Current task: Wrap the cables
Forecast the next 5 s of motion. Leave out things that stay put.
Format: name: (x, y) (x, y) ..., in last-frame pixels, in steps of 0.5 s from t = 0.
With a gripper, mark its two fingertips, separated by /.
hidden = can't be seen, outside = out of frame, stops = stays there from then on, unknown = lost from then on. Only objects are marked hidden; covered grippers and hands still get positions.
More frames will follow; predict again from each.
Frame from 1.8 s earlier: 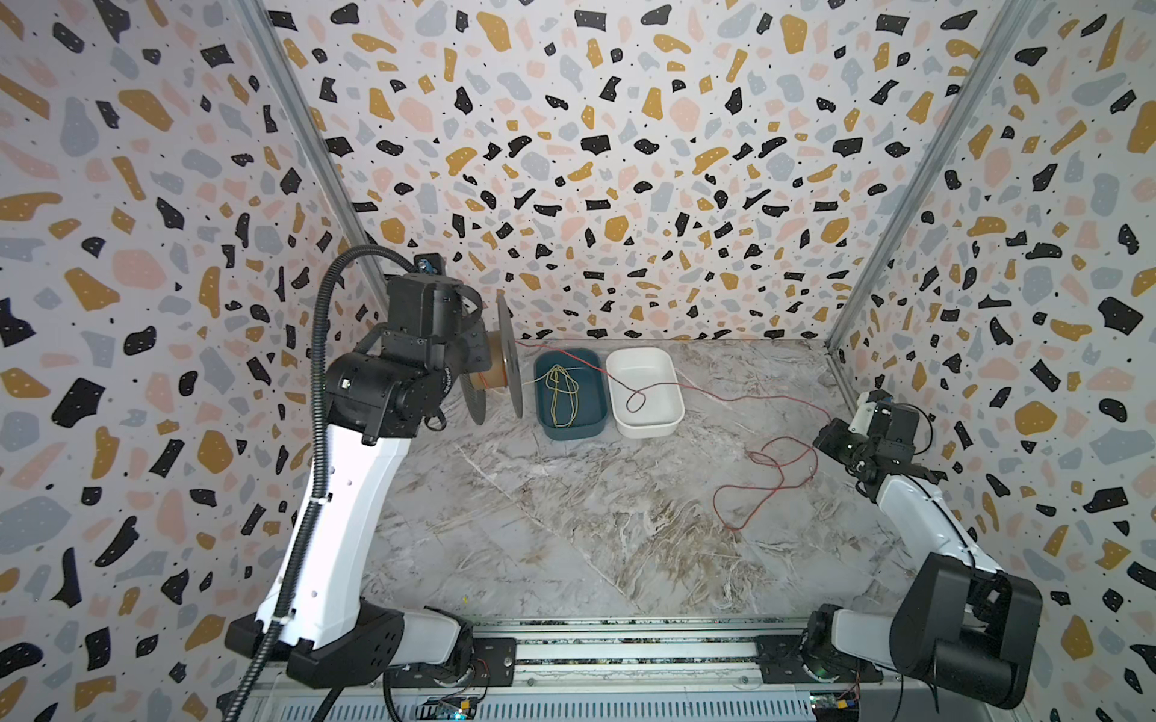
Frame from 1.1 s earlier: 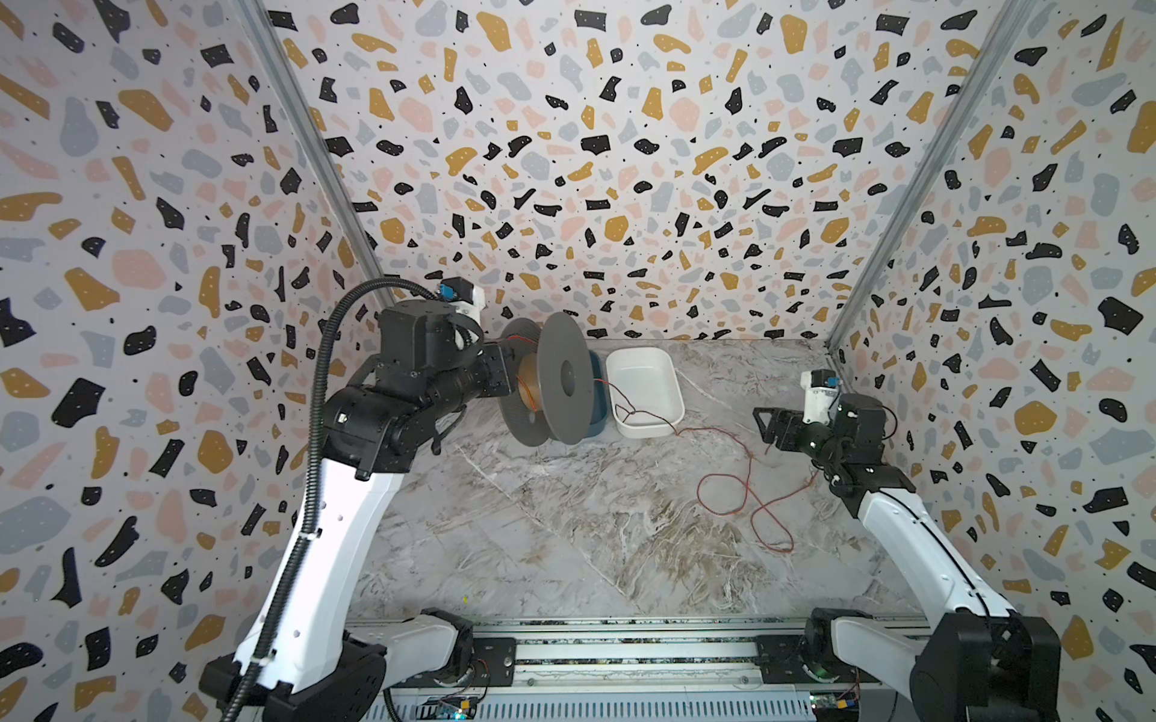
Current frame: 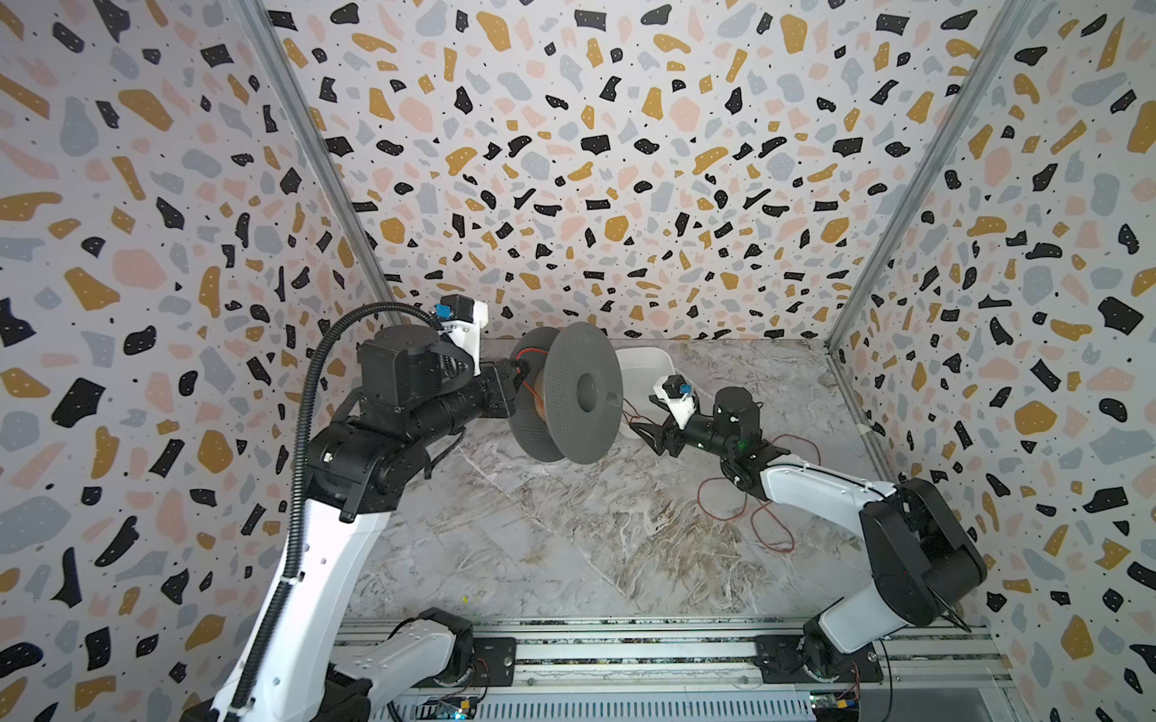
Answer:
grey cable spool: (565, 393) (567, 393) (564, 393) (558, 398) (549, 408) (540, 418) (544, 431) (551, 445) (555, 455) (551, 467) (551, 471)
red cable: (737, 484) (737, 484) (730, 480) (724, 481) (718, 488) (713, 495) (709, 497) (705, 498) (704, 498) (712, 493) (730, 491)
robot's left gripper: (526, 366)/(527, 366) (527, 365)/(528, 365) (526, 369)/(527, 369) (516, 375)/(516, 375) (503, 397)/(503, 397) (500, 403)/(501, 403) (511, 414)/(511, 414) (525, 420)/(525, 420) (529, 424)/(530, 424) (534, 432)/(535, 432) (538, 439)/(539, 439)
robot's right gripper: (631, 426)/(649, 401) (626, 412)/(633, 402) (631, 418)/(631, 418) (639, 448)/(639, 447) (621, 484)/(621, 484) (587, 503)/(588, 502) (588, 481)/(588, 481) (587, 466)/(590, 464) (583, 460)/(589, 455) (582, 430)/(590, 423) (586, 413)/(595, 404)

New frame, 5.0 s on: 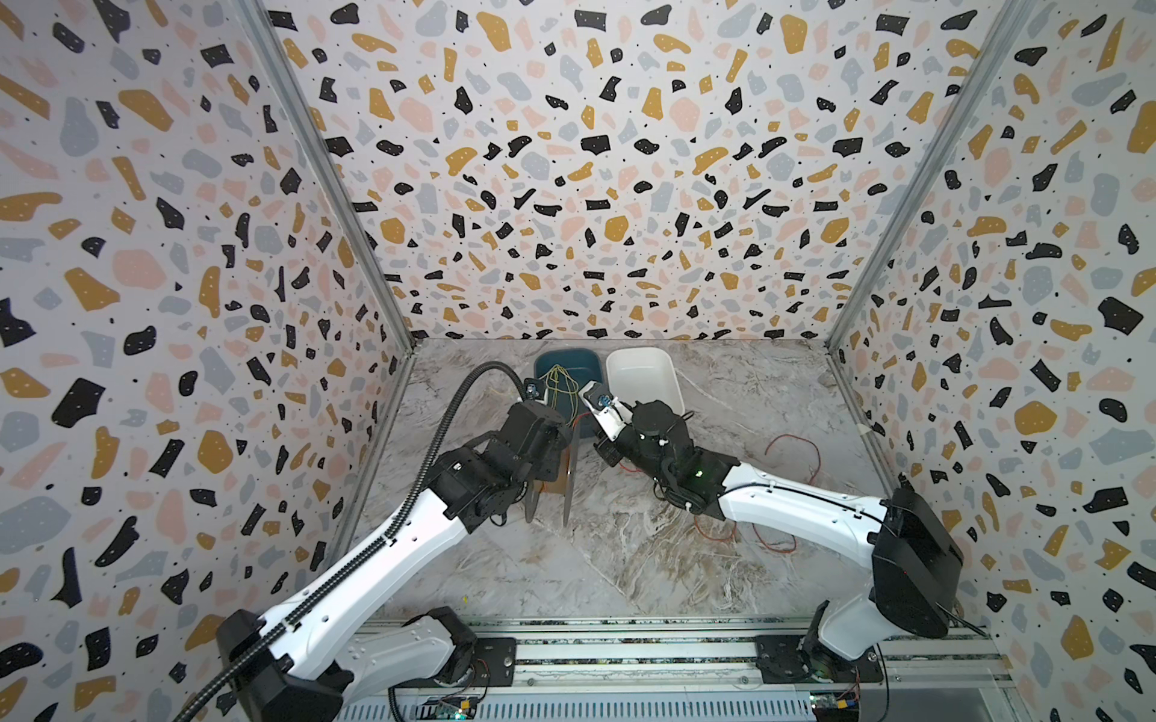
grey cable spool: (551, 471) (555, 471) (559, 472) (566, 469) (570, 469) (573, 469) (562, 458) (542, 448) (541, 446) (549, 448) (554, 449)
robot's left gripper: (538, 439)/(539, 439) (541, 440)/(541, 440) (543, 437)/(543, 437) (550, 432)/(551, 432) (556, 431)/(556, 432) (558, 433)/(558, 433) (544, 424)/(545, 424) (517, 415)/(517, 415) (519, 414)/(520, 414) (527, 417)/(527, 417) (531, 415)/(532, 415)
robot's right gripper: (586, 413)/(595, 404) (599, 406)/(609, 397) (602, 439)/(622, 418) (635, 467)/(660, 438) (637, 464)/(659, 443) (622, 438)/(629, 431) (670, 422)/(670, 422) (741, 426)/(741, 426) (733, 435)/(753, 437) (675, 453)/(699, 438) (636, 469)/(653, 449)

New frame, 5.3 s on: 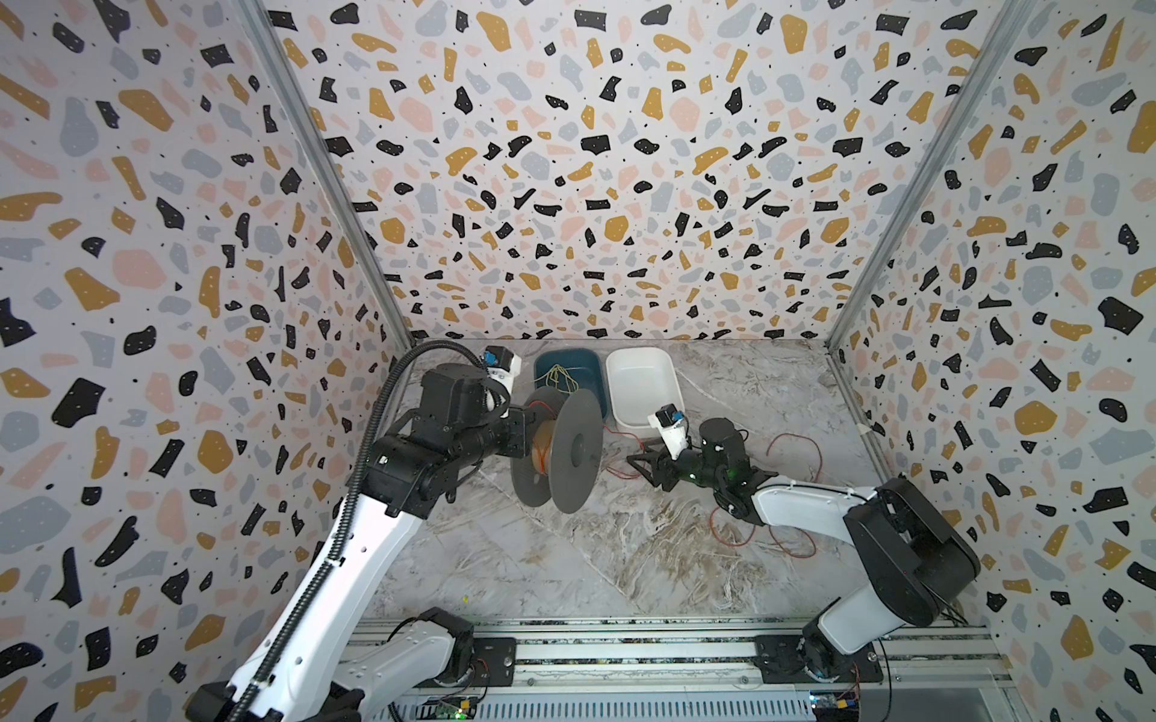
grey cable spool: (556, 449) (558, 442) (558, 427) (548, 418) (527, 415) (538, 414) (546, 416) (549, 426) (556, 438) stops
red cable: (733, 496) (733, 498) (729, 501) (720, 501) (708, 498) (701, 496) (701, 493) (699, 494) (684, 504) (673, 511) (674, 506)
robot's left gripper: (533, 415)/(533, 415) (533, 410)/(533, 410) (534, 399)/(534, 399) (511, 395)/(512, 395) (493, 401)/(494, 400) (505, 402)/(505, 402) (512, 395)/(513, 395) (516, 405)/(516, 405) (533, 418)/(534, 418) (535, 420)/(536, 420) (532, 407)/(533, 407)
robot's right gripper: (628, 459)/(640, 447) (625, 455)/(631, 450) (620, 464)/(620, 464) (598, 485)/(598, 485) (573, 489)/(574, 488) (585, 469)/(585, 469) (590, 454)/(594, 450) (588, 445)/(594, 440) (587, 444)/(593, 438) (585, 449)/(598, 436) (622, 490)/(642, 465)

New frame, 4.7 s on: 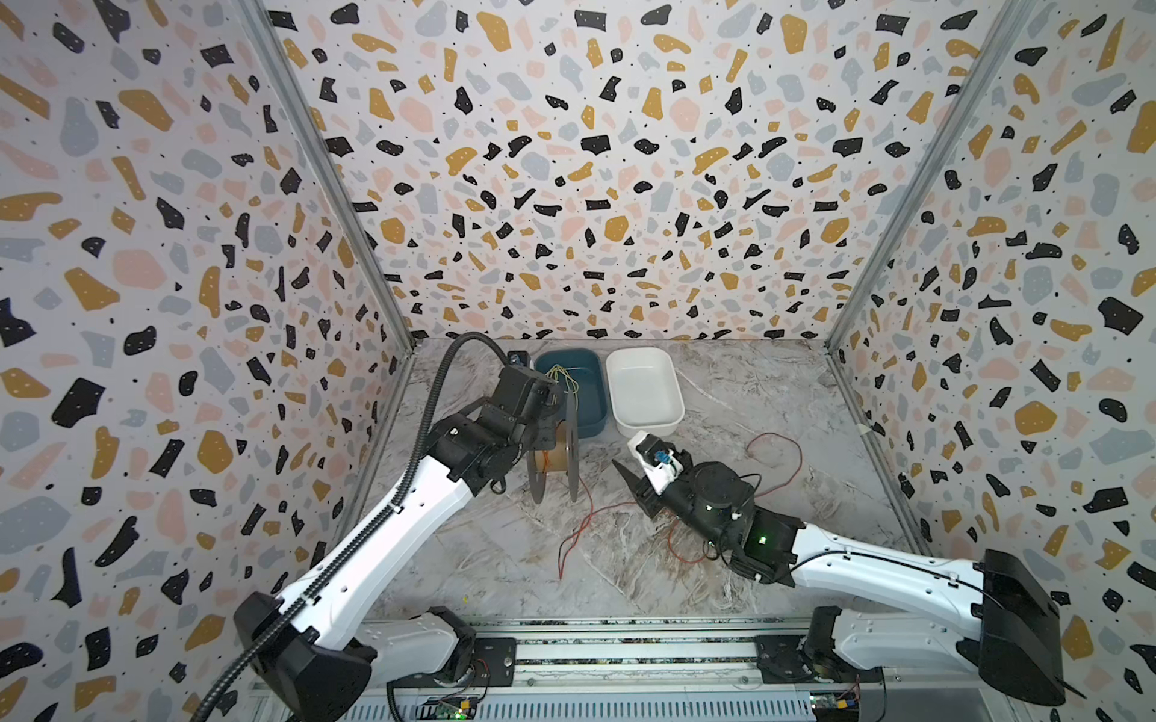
grey cable spool: (555, 444) (555, 432) (557, 429) (558, 426) (549, 423) (543, 421) (552, 426) (557, 437) (557, 447) (558, 457) (555, 463)
red cable: (672, 511) (675, 503) (680, 502) (684, 502) (683, 499) (683, 496) (683, 493) (682, 491) (681, 483) (679, 475) (676, 470)
robot's left gripper: (533, 417)/(534, 417) (531, 397)/(531, 397) (531, 400)/(532, 400) (532, 394)/(533, 394) (518, 390)/(519, 389) (509, 401)/(509, 401) (522, 403)/(523, 402) (531, 413)/(531, 413) (542, 421)/(543, 421) stops
robot's right gripper: (610, 463)/(630, 443) (613, 501)/(630, 476) (594, 480)/(607, 462) (591, 471)/(596, 466) (575, 491)/(575, 491) (571, 484)/(571, 484) (591, 464)/(592, 463) (585, 454)/(595, 447) (581, 440)/(595, 430) (584, 418)/(599, 407) (590, 408)/(605, 396)

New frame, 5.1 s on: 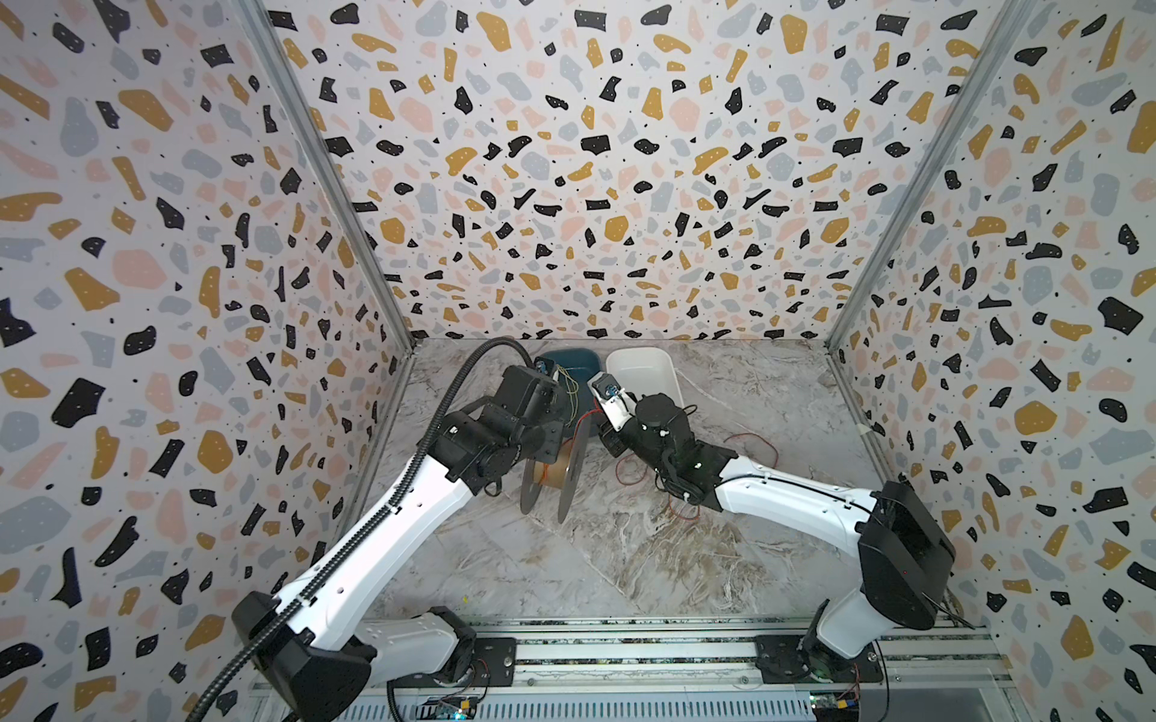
grey cable spool: (555, 464) (557, 468) (563, 470) (573, 461) (582, 452) (581, 437) (580, 428) (577, 421) (539, 410) (501, 403) (507, 394)
robot's left gripper: (544, 427)/(545, 427) (547, 429)/(548, 429) (549, 431)/(549, 431) (557, 422)/(558, 422) (565, 421)/(565, 421) (557, 403)/(557, 403) (555, 397)/(555, 397) (548, 391)/(548, 390) (501, 388)/(501, 388) (459, 386)/(459, 386) (466, 381)/(467, 381)
robot's right gripper: (591, 407)/(606, 395) (590, 407)/(606, 393) (619, 439)/(636, 425) (634, 469)/(652, 450) (620, 471)/(638, 449) (619, 463)/(636, 442) (603, 451)/(617, 431) (600, 438)/(600, 438) (631, 437)/(632, 437) (670, 443)/(670, 443) (659, 460)/(660, 460)

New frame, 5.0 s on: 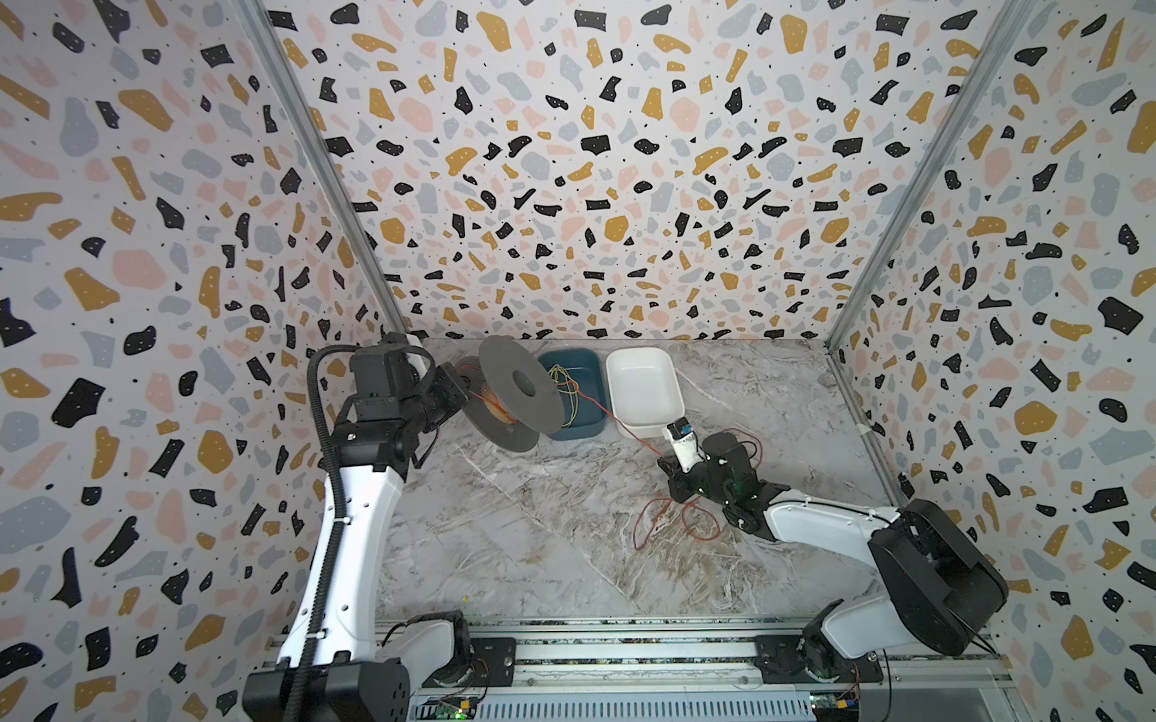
grey cable spool: (508, 393) (509, 381) (504, 377) (483, 393) (498, 408) (532, 423) (547, 438) (555, 449) (558, 457) (562, 442) (567, 428)
red cable: (676, 484) (670, 480) (667, 487) (660, 482) (651, 482) (641, 483) (632, 468) (627, 461) (625, 458) (636, 457) (643, 462)
robot's left gripper: (467, 381)/(467, 380) (467, 372)/(467, 372) (460, 369)/(460, 369) (432, 387)/(433, 386) (459, 394)/(459, 393) (505, 403)/(506, 403) (530, 411)/(531, 411) (541, 422)/(542, 422) (545, 426)/(545, 426) (542, 412)/(543, 412) (544, 398)/(544, 398)
robot's right gripper: (658, 461)/(659, 461) (642, 477)/(643, 477) (632, 492)/(633, 491) (618, 483)/(618, 483) (594, 449)/(595, 448) (584, 420)/(584, 419) (584, 392)/(585, 391) (581, 385)/(581, 384) (590, 384)/(591, 383) (592, 392)/(599, 381) (600, 406)/(619, 383)

